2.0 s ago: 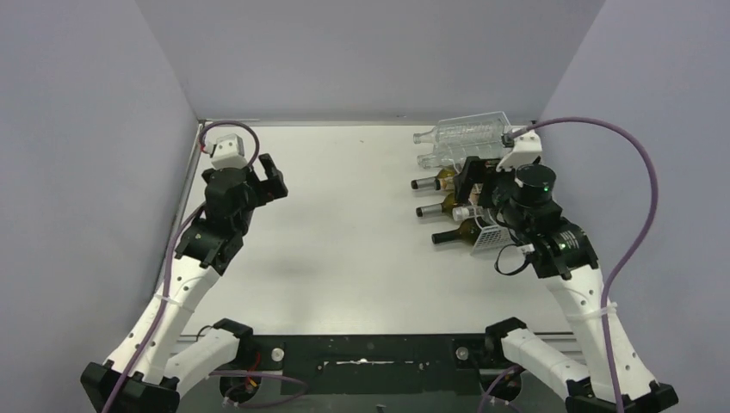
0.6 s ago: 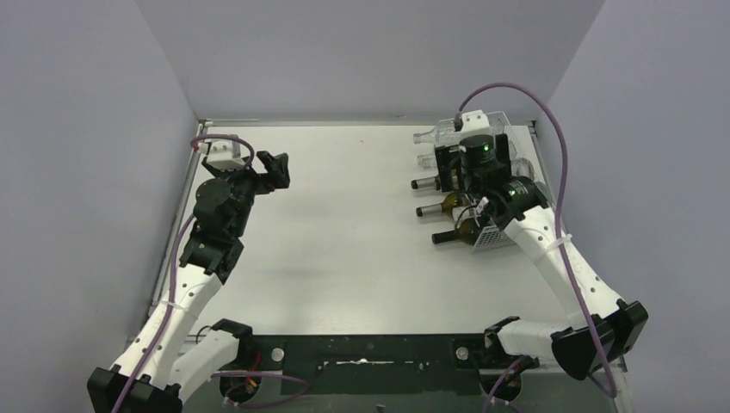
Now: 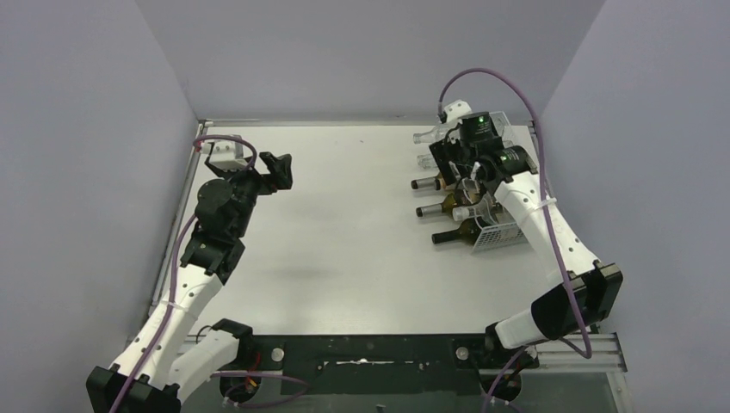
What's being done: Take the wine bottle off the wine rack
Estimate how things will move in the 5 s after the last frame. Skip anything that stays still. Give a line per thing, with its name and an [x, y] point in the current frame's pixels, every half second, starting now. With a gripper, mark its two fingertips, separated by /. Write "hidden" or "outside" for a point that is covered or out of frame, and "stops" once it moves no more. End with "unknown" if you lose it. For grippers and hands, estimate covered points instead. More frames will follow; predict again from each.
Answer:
clear labelled bottle with black cap: [490, 177] [490, 177] [490, 177] [490, 177] [490, 176] [490, 173] [488, 167] [479, 165] [467, 165] [432, 160] [386, 152]
right gripper: [446, 181]/[495, 157] [446, 202]/[483, 171] [453, 203]/[476, 173] [454, 200]/[467, 174] [456, 191]/[462, 174] [458, 176]/[462, 162] [465, 155]/[472, 142] [457, 146]/[471, 137] [442, 139]/[459, 134] [410, 135]/[427, 130] [373, 129]/[389, 127]

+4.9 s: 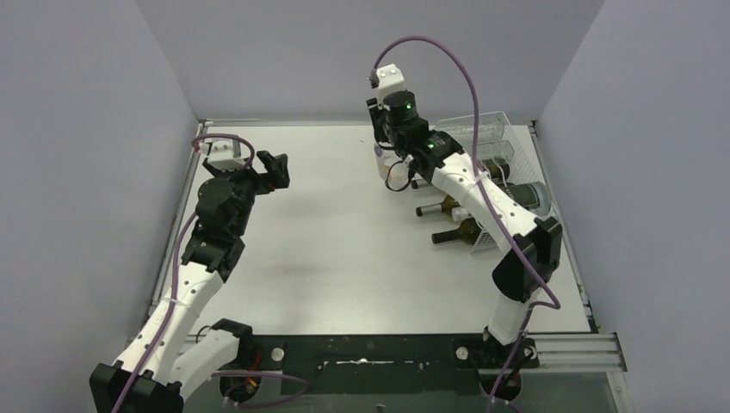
clear labelled bottle with black cap: [391, 154] [368, 146] [354, 142] stops
right gripper: [378, 130]/[394, 128] [359, 124]/[374, 122] [347, 120]/[361, 118] [336, 120]/[370, 114] [335, 111]/[379, 102] [365, 142]/[412, 125] [400, 176]/[446, 145] [417, 187]/[455, 151] [428, 191]/[454, 154] [431, 191]/[449, 151] [432, 183]/[444, 152]

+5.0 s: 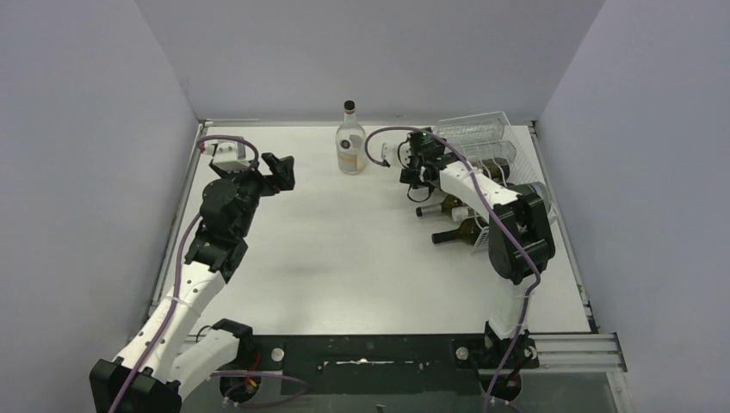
square clear glass bottle: [472, 154] [472, 154] [473, 154] [471, 151] [464, 152] [429, 152] [389, 151] [354, 153] [338, 157] [331, 160] [330, 161]
right gripper: [432, 183]/[444, 152] [434, 172]/[439, 155] [437, 164]/[440, 150] [440, 154]/[443, 140] [436, 147]/[447, 136] [408, 143]/[422, 135] [375, 140]/[389, 135] [344, 139]/[359, 135] [329, 143]/[343, 138] [324, 143]/[338, 139] [320, 143]/[342, 137]

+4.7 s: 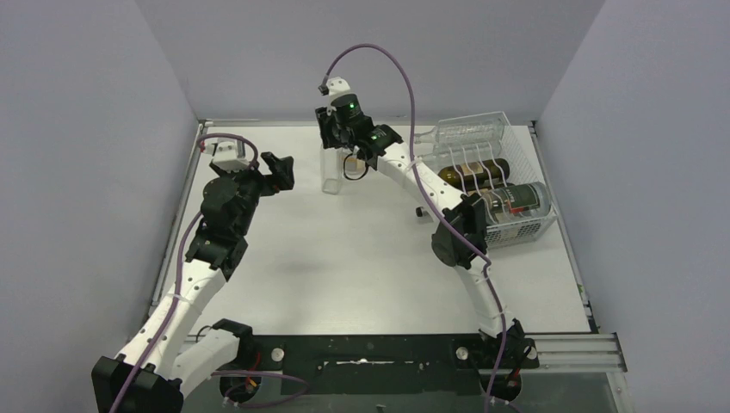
right gripper: [323, 143]/[336, 139] [317, 143]/[346, 135] [319, 142]/[362, 129] [356, 155]/[403, 139] [404, 178]/[450, 158] [416, 176]/[459, 145] [418, 171]/[453, 136] [420, 166]/[447, 128] [420, 161]/[443, 124] [422, 151]/[436, 127] [423, 143]/[431, 129]

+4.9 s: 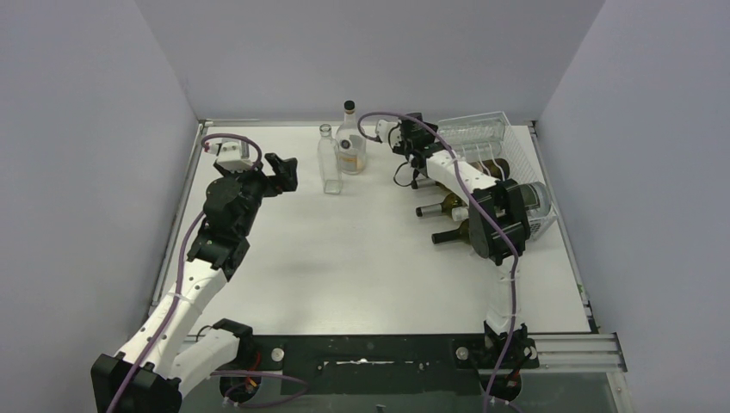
tall clear glass bottle: [461, 133] [459, 134] [457, 135] [456, 137] [417, 146] [376, 154] [346, 167] [319, 172] [310, 172] stops
left gripper: [268, 154]/[294, 161] [268, 154]/[294, 161] [268, 154]/[294, 161] [268, 154]/[294, 161] [268, 154]/[294, 161] [268, 154]/[294, 161] [266, 154]/[290, 161] [237, 153]/[255, 157] stops
right gripper: [423, 144]/[431, 129] [421, 141]/[429, 127] [419, 139]/[426, 126] [418, 136]/[426, 123] [392, 140]/[402, 130] [364, 144]/[378, 138] [338, 155]/[352, 149] [311, 161]/[324, 155] [302, 161]/[316, 155] [300, 160]/[314, 155] [297, 164]/[321, 154]

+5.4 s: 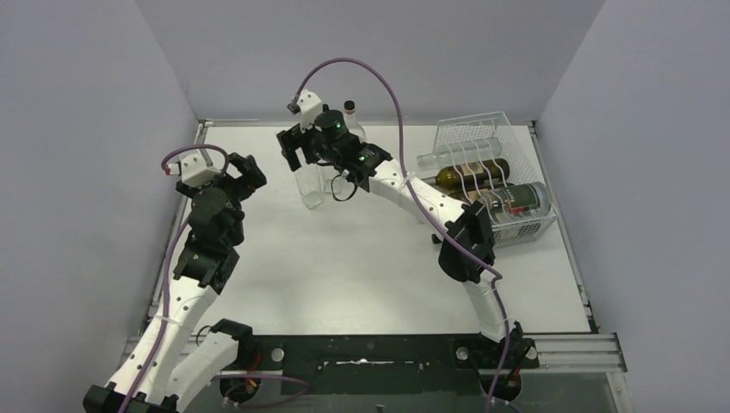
right gripper: [293, 169]/[331, 152] [317, 187]/[360, 160] [378, 209]/[420, 176] [420, 196]/[460, 161] [422, 193]/[455, 158] [428, 200]/[447, 161] [438, 197]/[448, 163] [438, 195]/[444, 166] [437, 193]/[441, 168] [437, 194]/[439, 174] [435, 190]/[436, 177]

